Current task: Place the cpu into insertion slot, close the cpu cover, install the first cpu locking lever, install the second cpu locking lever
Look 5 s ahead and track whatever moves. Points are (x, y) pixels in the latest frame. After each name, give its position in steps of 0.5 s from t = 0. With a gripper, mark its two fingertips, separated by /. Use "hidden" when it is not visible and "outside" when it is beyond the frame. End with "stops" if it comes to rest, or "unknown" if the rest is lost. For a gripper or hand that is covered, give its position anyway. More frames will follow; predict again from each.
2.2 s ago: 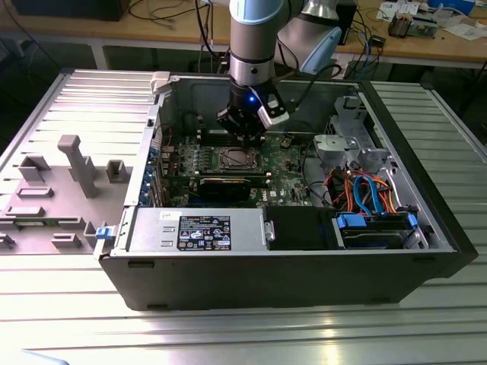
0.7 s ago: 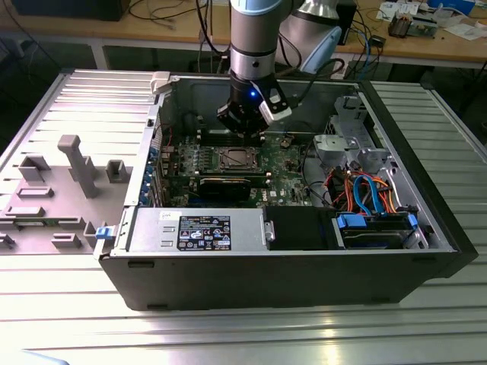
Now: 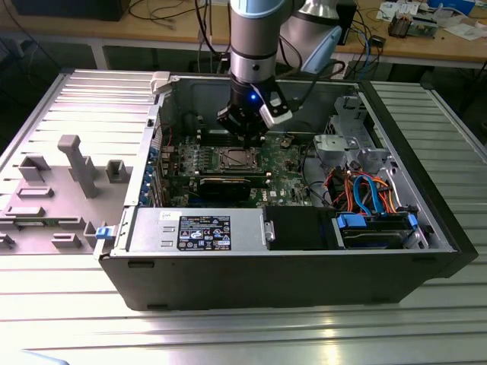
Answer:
gripper: (246, 147)/(246, 147) (247, 152)/(247, 152) (247, 151)/(247, 151) (247, 152)/(247, 152) (248, 156)/(247, 156) (248, 155)/(248, 155) (248, 155)/(248, 155) (249, 158)/(248, 158) (249, 162)/(249, 162) (249, 164)/(248, 164) (240, 165)/(240, 165)

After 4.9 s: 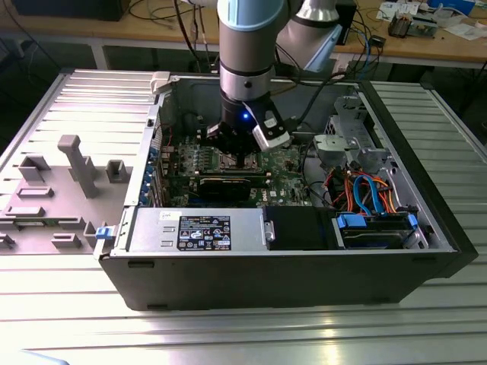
gripper: (242, 165)/(242, 165) (234, 164)/(233, 164) (227, 164)/(227, 164) (225, 166)/(225, 166) (225, 166)/(225, 166) (225, 166)/(225, 166) (225, 167)/(225, 167) stops

